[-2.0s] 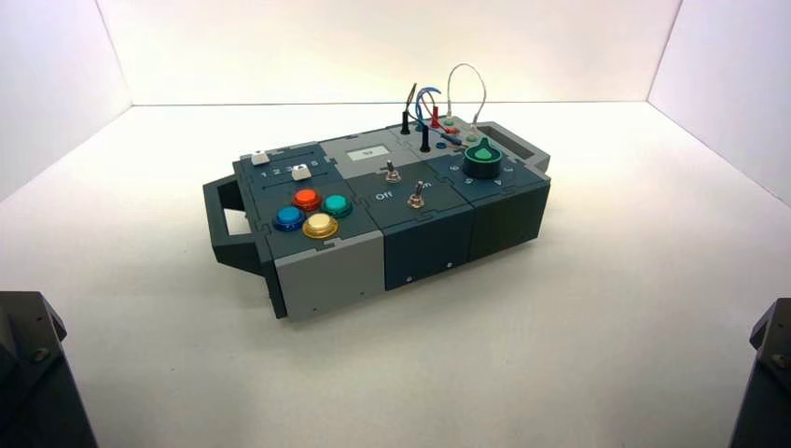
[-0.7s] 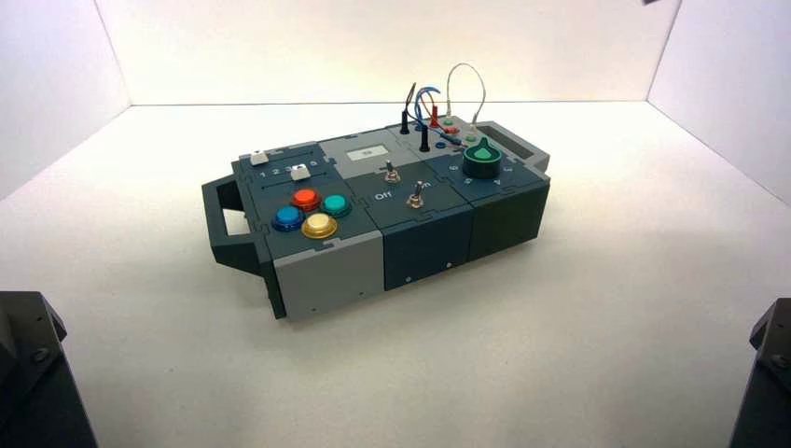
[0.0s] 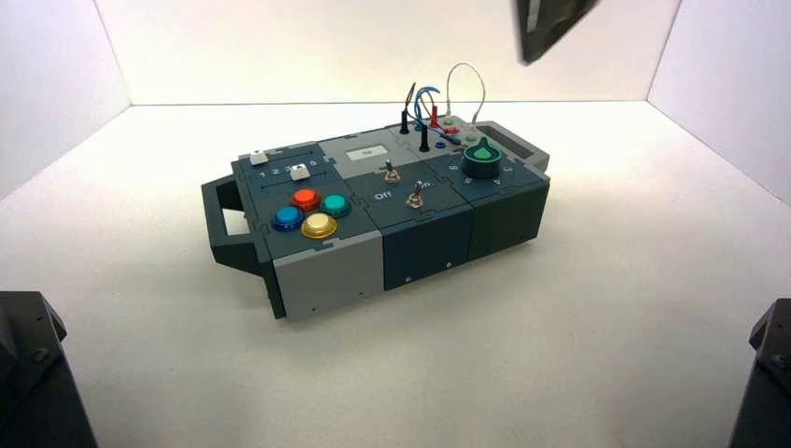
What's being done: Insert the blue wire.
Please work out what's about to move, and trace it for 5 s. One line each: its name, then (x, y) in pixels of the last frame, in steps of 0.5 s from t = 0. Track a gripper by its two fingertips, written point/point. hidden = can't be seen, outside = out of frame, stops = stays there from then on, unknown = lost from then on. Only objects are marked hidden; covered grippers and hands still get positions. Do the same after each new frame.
robot's right gripper: (533, 40)/(557, 31) (457, 58)/(496, 39) (448, 105)/(483, 79) (441, 119)/(470, 87) (440, 119)/(465, 85) (433, 132)/(454, 96) (433, 138)/(452, 103) (432, 141)/(450, 107) (434, 144)/(450, 112) (430, 154)/(445, 122) (431, 148)/(445, 115)

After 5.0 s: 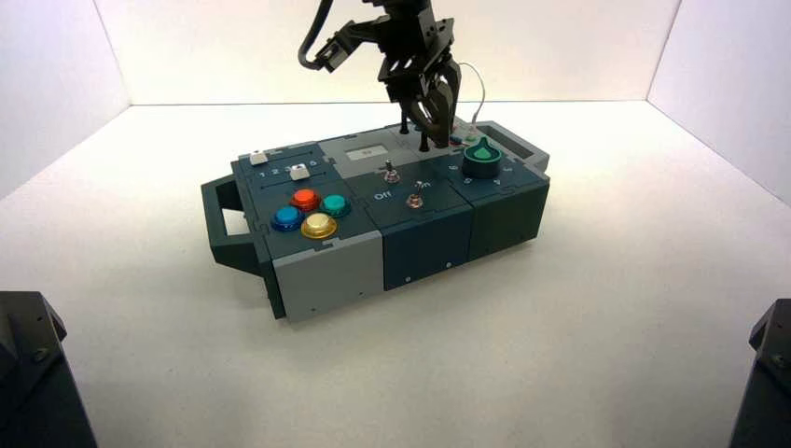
robot's right gripper: (431, 148)/(445, 115) (428, 140)/(443, 107) (430, 147)/(444, 117) (429, 151)/(442, 122) (428, 153)/(439, 128) (430, 150)/(439, 131) (432, 147)/(437, 136) (434, 146)/(438, 140) (435, 142)/(439, 135) (433, 139)/(438, 132) (443, 110)/(448, 104)

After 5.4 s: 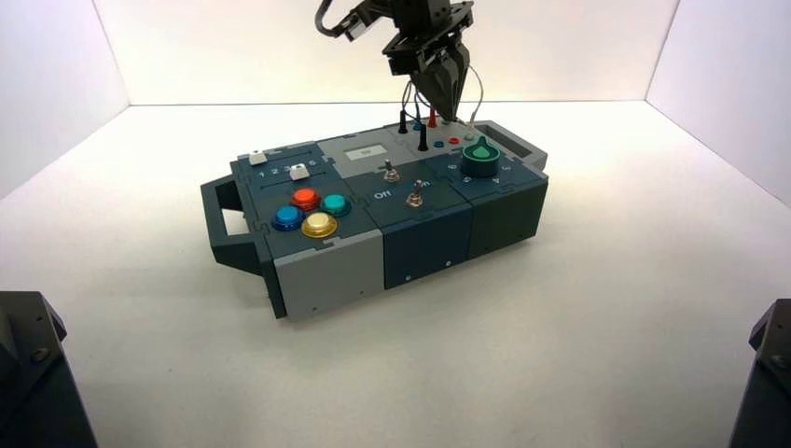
robot's right gripper: (442, 108)/(448, 102) (433, 107)/(440, 102) (422, 110)/(430, 105) (418, 107)/(426, 101) (416, 107)/(425, 102) (425, 112)/(434, 107) stops

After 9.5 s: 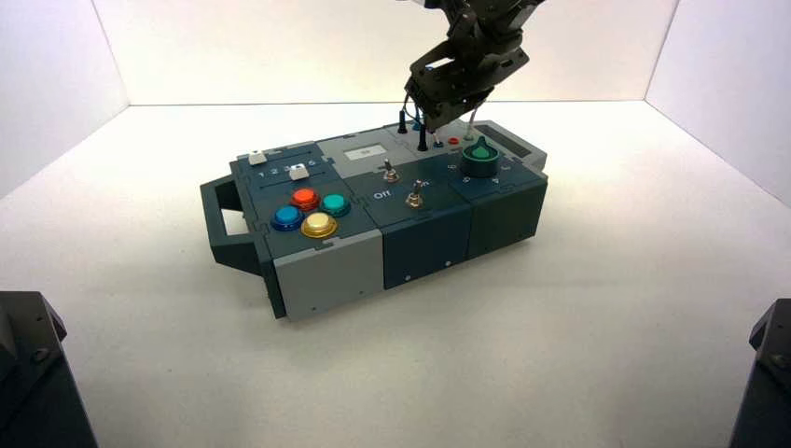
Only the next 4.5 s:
robot's right gripper: (426, 117)/(435, 113) (427, 122)/(436, 118) (428, 123)/(438, 118) (432, 124)/(441, 120) (438, 130)/(447, 126) (438, 133)/(447, 128) (434, 143)/(442, 138) (431, 143)/(444, 135) (431, 141)/(450, 131) (436, 122)/(456, 112)

